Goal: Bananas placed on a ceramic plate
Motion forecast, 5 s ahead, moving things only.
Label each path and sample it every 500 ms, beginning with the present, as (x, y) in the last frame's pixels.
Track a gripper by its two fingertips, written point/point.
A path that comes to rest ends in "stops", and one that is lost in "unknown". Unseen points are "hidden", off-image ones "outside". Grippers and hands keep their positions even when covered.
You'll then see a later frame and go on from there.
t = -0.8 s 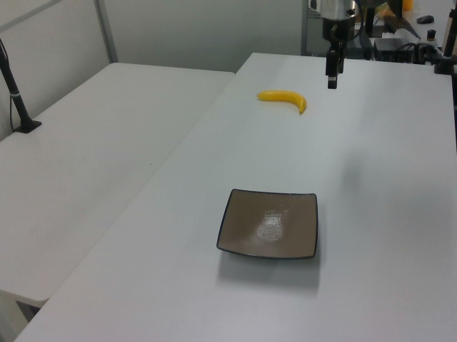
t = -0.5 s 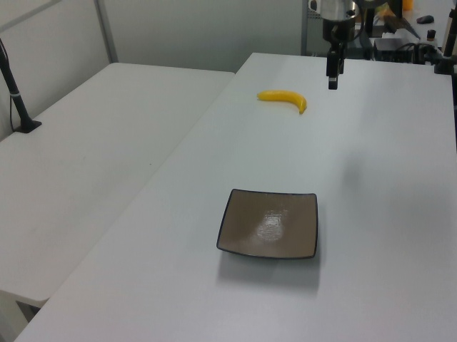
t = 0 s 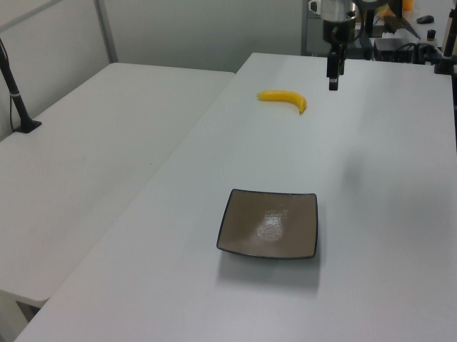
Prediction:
gripper: (339, 76)/(333, 90) (340, 76)/(333, 91) (340, 77)/(333, 91) (330, 73)/(324, 87) (323, 62)/(313, 75) (318, 60)/(304, 72) (317, 65)/(300, 75) (309, 77)/(291, 86) (302, 89)/(284, 98) (297, 96)/(281, 103) (291, 98)/(284, 101)

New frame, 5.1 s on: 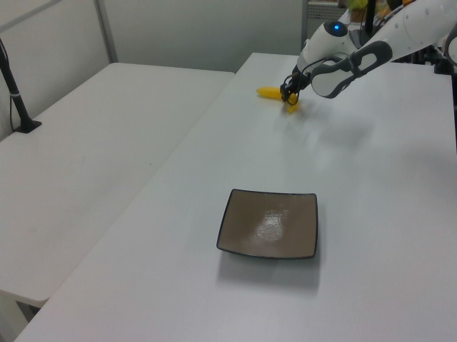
yellow banana: (281, 96) (283, 76) (292, 76) (291, 84) (278, 107) (266, 137) (267, 167) (275, 220) (274, 225) stops
gripper: (290, 97)/(284, 99) (293, 78)/(287, 80) (303, 77)/(297, 80) (303, 83)/(297, 86) (290, 107)/(285, 110) (279, 135)/(273, 139) (280, 163)/(274, 168) (289, 168)/(275, 182) (300, 152)/(291, 172) (319, 106)/(320, 126) (339, 69)/(334, 83)

